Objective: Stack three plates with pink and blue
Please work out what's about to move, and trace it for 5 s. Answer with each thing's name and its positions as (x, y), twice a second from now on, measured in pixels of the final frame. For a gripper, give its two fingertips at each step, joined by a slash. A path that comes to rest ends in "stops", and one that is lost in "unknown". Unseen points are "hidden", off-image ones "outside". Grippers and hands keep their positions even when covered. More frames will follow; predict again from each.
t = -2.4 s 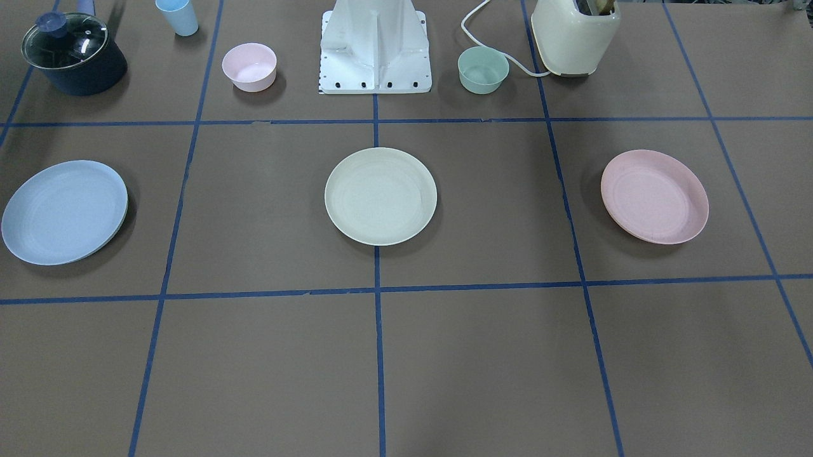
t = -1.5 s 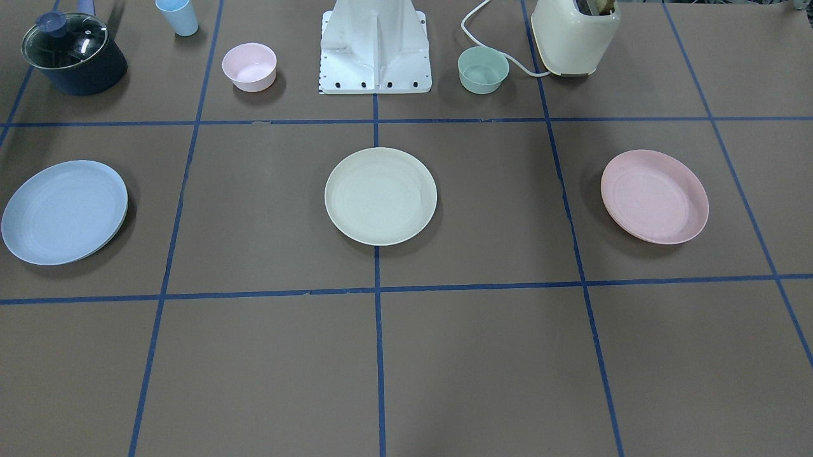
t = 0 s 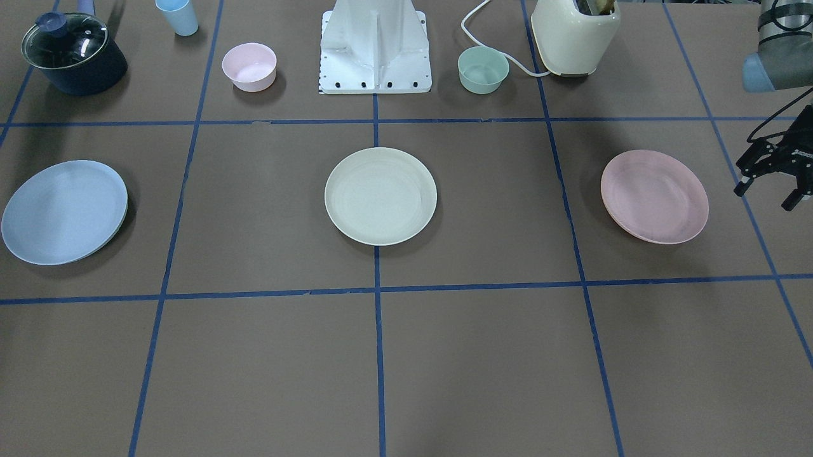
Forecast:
pink plate: (654, 197) (654, 197) (653, 196) (651, 196) (645, 194) (630, 192) (615, 189) (578, 187) (488, 189) (397, 190) (379, 193)
robot's left gripper: (790, 210)/(744, 196) (752, 211)/(711, 201) (725, 212)/(692, 204) (705, 211)/(700, 210) (705, 211)/(701, 210) (690, 205)/(688, 205) (676, 200)/(675, 199) (609, 214)/(607, 213) (474, 211)/(472, 210) (439, 206)/(437, 205) (442, 202)/(426, 197)

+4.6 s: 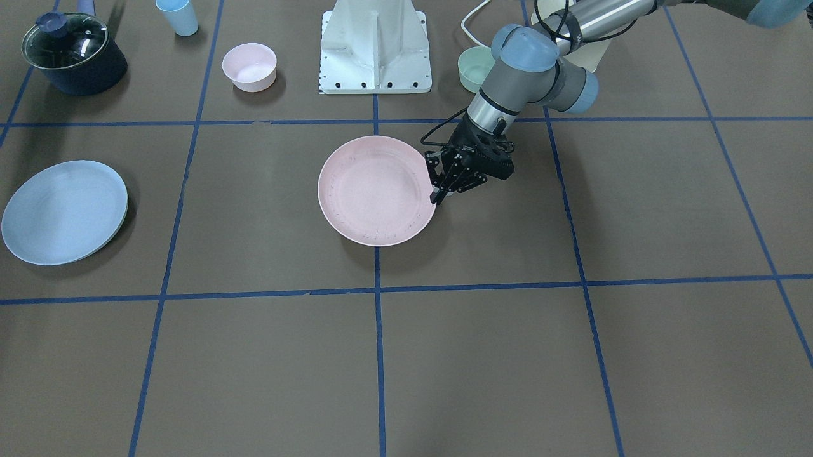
blue plate: (65, 212) (65, 212) (65, 212) (65, 212) (65, 212) (70, 210) (77, 208) (83, 205) (154, 201) (248, 196) (342, 191)
robot's left gripper: (436, 204)/(434, 203) (448, 202)/(426, 194) (557, 200)/(514, 178) (679, 198)/(629, 173) (690, 197)/(640, 173) (690, 197)/(640, 173) (690, 197)/(640, 173) (695, 197)/(645, 173) (797, 195)/(737, 172) outside outside
robot's right gripper: outside outside outside (37, 207)/outside (35, 207)/outside (27, 213)/(9, 216) (26, 214)/(14, 217) (34, 217)/(31, 217) (84, 237)/(81, 238) (185, 230)/(182, 230) (281, 190)/(279, 190)

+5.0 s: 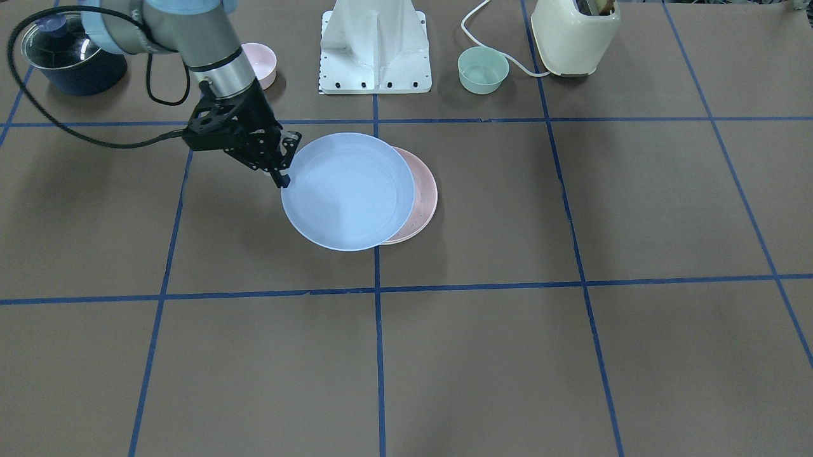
blue plate: (348, 190) (361, 191) (374, 192) (381, 193) stops
robot's right gripper: (285, 188)/(283, 188) (317, 176)/(314, 176) (330, 181)/(328, 182) (338, 184)/(314, 185) (288, 210)/(239, 213) (99, 248)/(36, 260) outside outside outside outside outside

